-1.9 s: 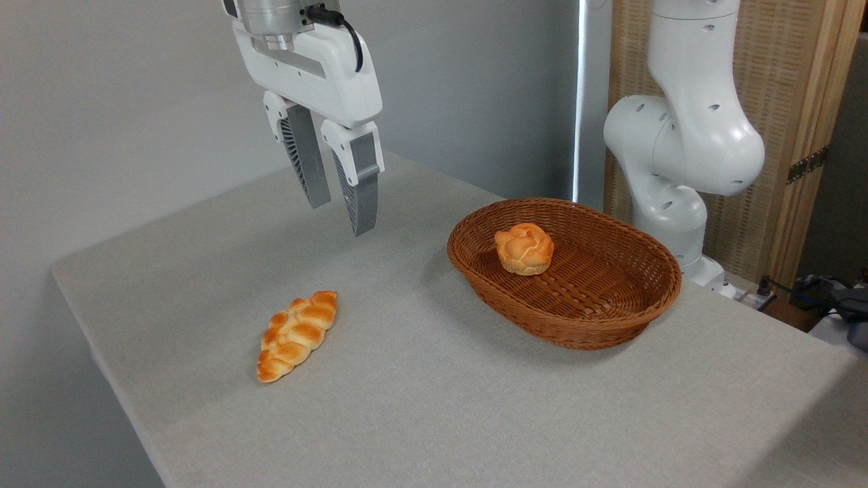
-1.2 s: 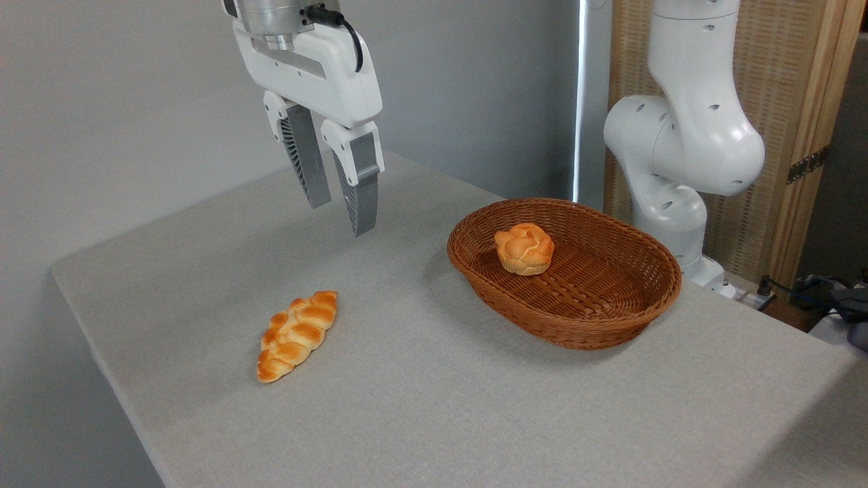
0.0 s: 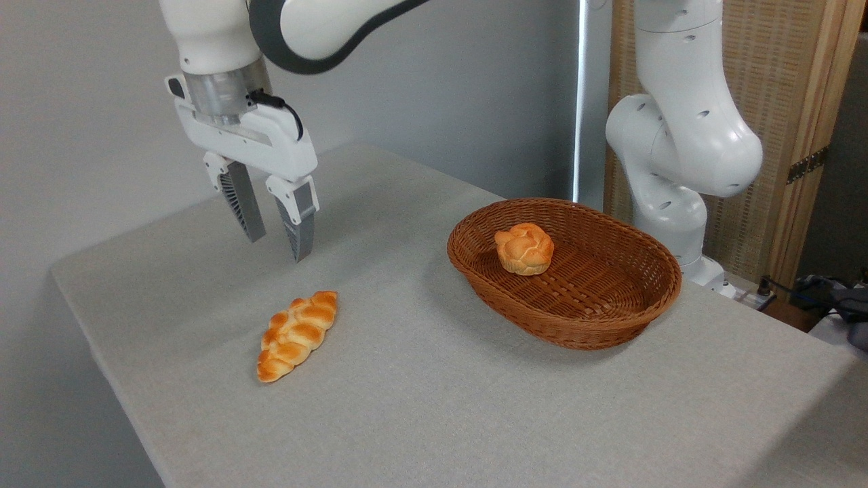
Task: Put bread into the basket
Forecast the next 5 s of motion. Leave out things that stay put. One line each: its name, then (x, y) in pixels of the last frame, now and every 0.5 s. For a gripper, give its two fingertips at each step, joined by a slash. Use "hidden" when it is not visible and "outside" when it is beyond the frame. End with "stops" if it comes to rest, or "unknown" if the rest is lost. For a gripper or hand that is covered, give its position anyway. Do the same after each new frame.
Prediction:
long braided bread: (297, 336) (297, 336) (297, 335) (300, 336) (301, 338) (306, 340) (305, 340) (315, 333) (362, 295) (410, 257) (471, 224)
white gripper with grey fingers: (258, 239)/(302, 259) (263, 286)/(306, 301) (273, 325)/(309, 333) (275, 327)/(308, 336) (285, 325)/(321, 339) (298, 327)/(330, 340) (289, 324)/(318, 347) (299, 318)/(326, 340) (347, 283)/(372, 303) (395, 248)/(418, 265) (458, 217)/(477, 233)

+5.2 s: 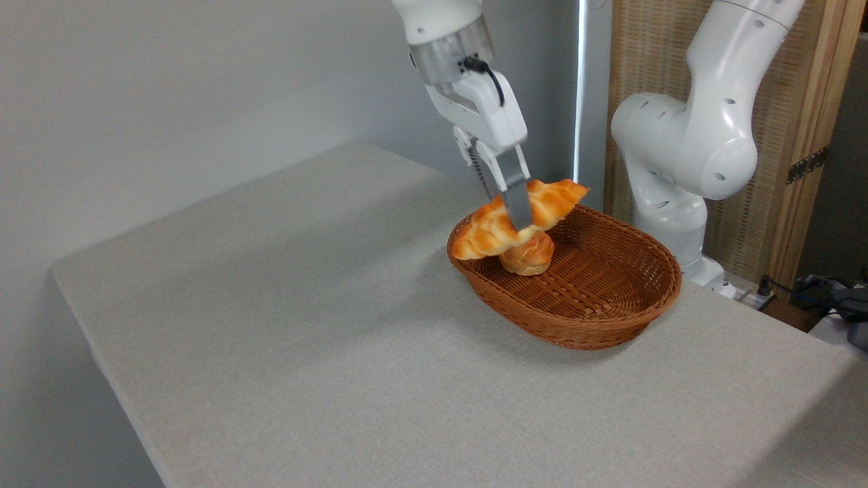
long braided bread: (518, 220) (564, 244) (572, 249) (571, 249) (579, 277) stops
white gripper with grey fingers: (505, 213)/(523, 228) (552, 237)/(574, 252) (559, 245)/(585, 262) (556, 243)/(585, 263) (541, 226)/(578, 256) (427, 203)/(465, 232) (345, 195)/(380, 225) (321, 195)/(356, 224) (327, 207)/(366, 237) (325, 220)/(371, 249) (318, 224)/(367, 255)

